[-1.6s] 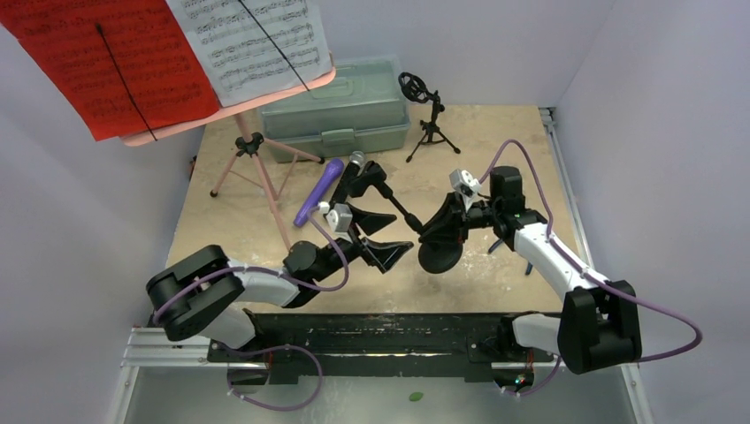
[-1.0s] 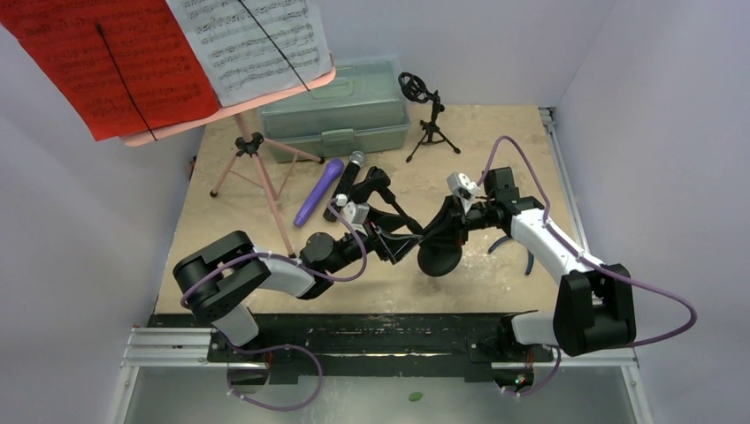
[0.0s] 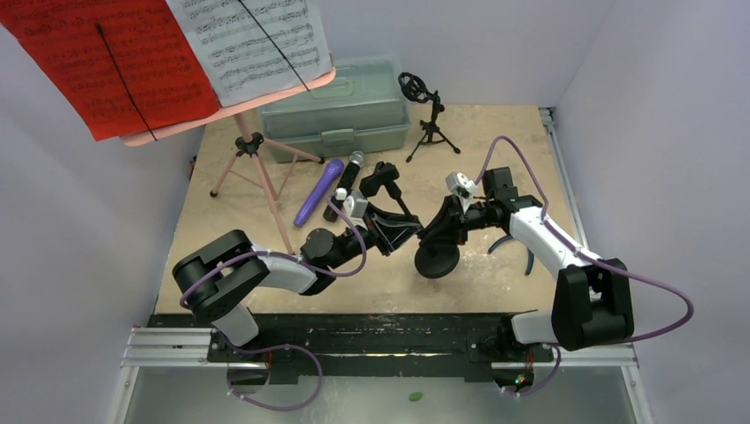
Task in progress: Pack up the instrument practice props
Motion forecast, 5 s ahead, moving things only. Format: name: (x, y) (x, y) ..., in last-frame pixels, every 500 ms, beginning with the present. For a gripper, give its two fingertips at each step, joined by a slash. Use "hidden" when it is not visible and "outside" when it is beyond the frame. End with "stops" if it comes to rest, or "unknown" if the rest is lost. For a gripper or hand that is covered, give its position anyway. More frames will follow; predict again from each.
black round-base microphone stand: (415, 226) (414, 213) (414, 200) (415, 195) (417, 203) (417, 207) (416, 207) (418, 199) (419, 193) (418, 200) (418, 205)
robot's left gripper: (419, 220)/(422, 224) (416, 216)/(419, 220) (413, 194)/(418, 194) (404, 195)/(430, 190) (394, 205)/(408, 220) (412, 204)/(423, 216) (418, 206)/(420, 208) (422, 193)/(426, 192) (401, 201)/(431, 200) (365, 171)/(386, 181) (370, 124)/(372, 125)
robot's right gripper: (418, 242)/(418, 238) (413, 252)/(409, 239) (411, 220)/(413, 216) (417, 212)/(419, 208) (413, 225)/(413, 222) (413, 228)/(412, 224) (412, 231)/(412, 227) (415, 216)/(417, 212) (417, 213)/(419, 209) (416, 220)/(416, 216) (416, 225)/(417, 221)

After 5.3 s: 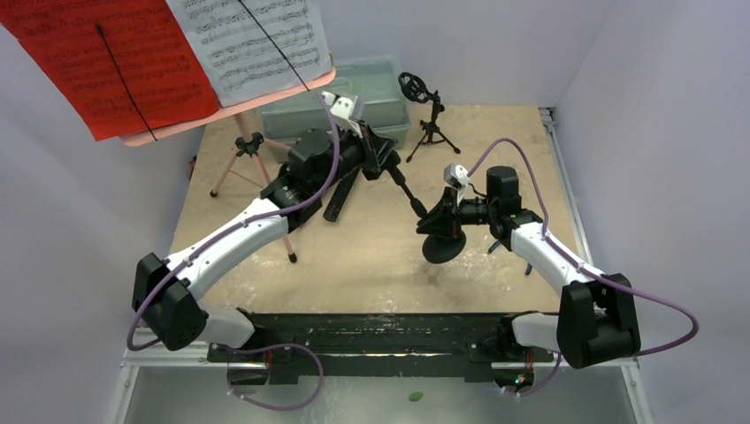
black round-base microphone stand: (418, 208) (421, 213) (422, 214) (429, 215) (453, 189) (476, 163) (475, 161) (473, 169) (472, 170) (479, 145) (477, 128)
robot's left gripper: (396, 139)/(397, 140) (345, 135)/(367, 144) (362, 156)/(374, 159) (402, 172)/(404, 173) (359, 174)/(381, 180) (343, 201)/(366, 205) (343, 202)/(366, 206) stops
robot's right gripper: (416, 228)/(417, 224) (416, 228)/(417, 224) (417, 228)/(417, 223) (417, 232)/(418, 228) (437, 206)/(439, 202) (475, 156)/(479, 154) (466, 160)/(471, 159) (461, 158)/(476, 152) (468, 160)/(479, 155) (478, 128)/(483, 125) (477, 106)/(483, 105)

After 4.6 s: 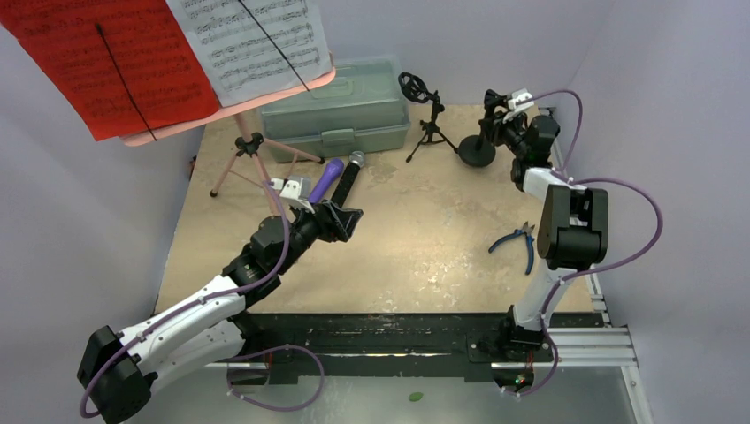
black round-base microphone stand: (483, 132) (474, 127) (466, 121) stops
robot's left gripper: (338, 205)/(361, 210) (340, 204)/(362, 211) (338, 208)/(362, 216) (326, 214)/(354, 222) (302, 195)/(334, 199) (277, 186)/(314, 189) (259, 163)/(298, 163) (245, 134)/(283, 130) (232, 122)/(263, 117) (222, 112)/(244, 107) (230, 107)/(239, 104)
robot's right gripper: (481, 120)/(487, 117) (471, 104)/(477, 102) (463, 115)/(493, 106) (454, 154)/(476, 134) (451, 194)/(463, 169) (450, 219)/(462, 189) (450, 225)/(460, 194) (449, 226)/(459, 197) stops

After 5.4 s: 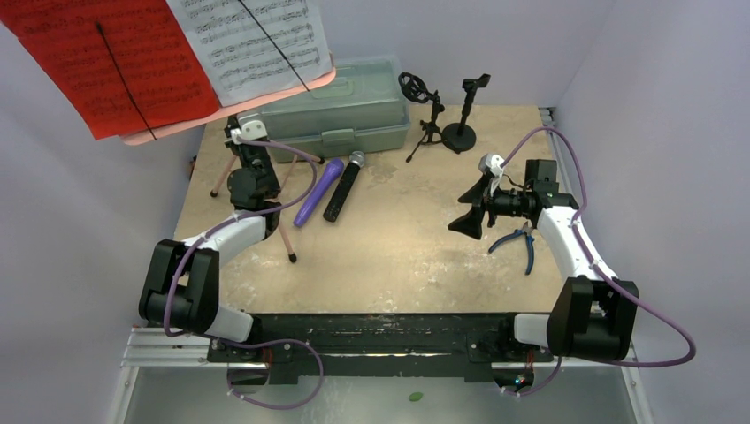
pink tripod music stand: (232, 122) (227, 120) (221, 120) (214, 121) (209, 125) (206, 130) (203, 135) (209, 138) (243, 136) (324, 142) (351, 140)
white sheet music page: (254, 46) (252, 43) (256, 43) (239, 43) (218, 45) (205, 47) (192, 50) (190, 54) (223, 55) (365, 67) (401, 61)
red sheet music page: (114, 60) (110, 58) (110, 56) (95, 60) (78, 66) (72, 76) (65, 85) (64, 84) (99, 72) (228, 62) (263, 59)
robot's left gripper: (230, 106)/(238, 104) (226, 103)/(234, 101) (221, 101)/(229, 99) (212, 102)/(220, 99) (204, 100)/(212, 97) (204, 105)/(213, 102) (197, 112)/(205, 109) (203, 115)/(211, 112) (247, 111)/(255, 110) (332, 123)/(340, 124) (353, 118)/(360, 118)

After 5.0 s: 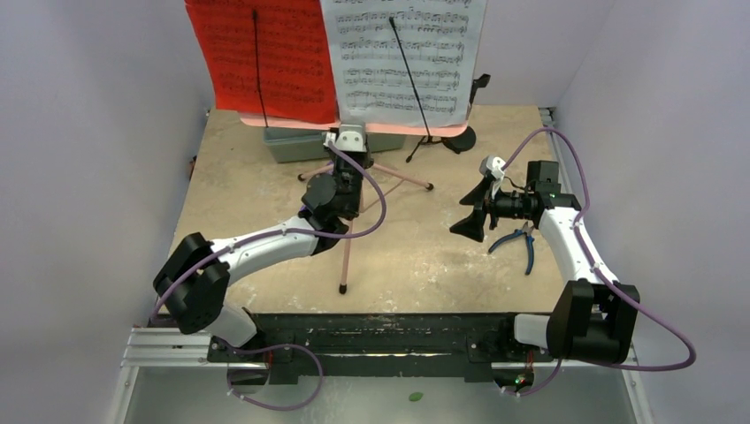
pink tripod music stand: (353, 139) (367, 126) stops
white sheet music page: (403, 61) (420, 51) (424, 50) (424, 50) (424, 50) (424, 50) (424, 50) (424, 50) stops
red sheet music page: (265, 59) (286, 51) stops
robot's left gripper: (354, 116)/(362, 117) (366, 102)/(374, 101) (353, 107)/(387, 109) (356, 155)/(388, 170) (338, 190)/(369, 206) (333, 195)/(365, 208) stops
robot's right gripper: (450, 228)/(459, 202) (450, 228)/(460, 202) (456, 223)/(466, 195) (473, 198)/(487, 159) (476, 150)/(490, 118) (483, 97)/(492, 77) (477, 87)/(488, 71) (473, 89)/(489, 73) (467, 95)/(478, 80) (470, 92)/(474, 82) (471, 89)/(476, 77)

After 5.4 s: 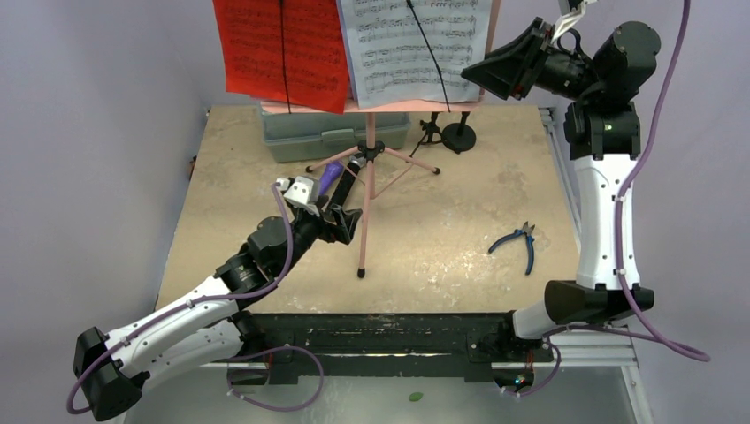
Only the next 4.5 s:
white sheet music page: (416, 50) (451, 47) (497, 41) (527, 44) (557, 65) (560, 96) (542, 133) (528, 159) (509, 167) (516, 153)
lavender sheet music page: (413, 49) (417, 49) (425, 49) stops
robot's right gripper: (463, 69)/(466, 64) (503, 40)/(504, 39) (572, 18)/(573, 17) (597, 20)/(597, 19) (609, 42)/(610, 41) (603, 84)/(604, 84) (564, 148)/(564, 148) (542, 163)/(542, 164) (532, 177)/(533, 177) (541, 164)/(542, 164)

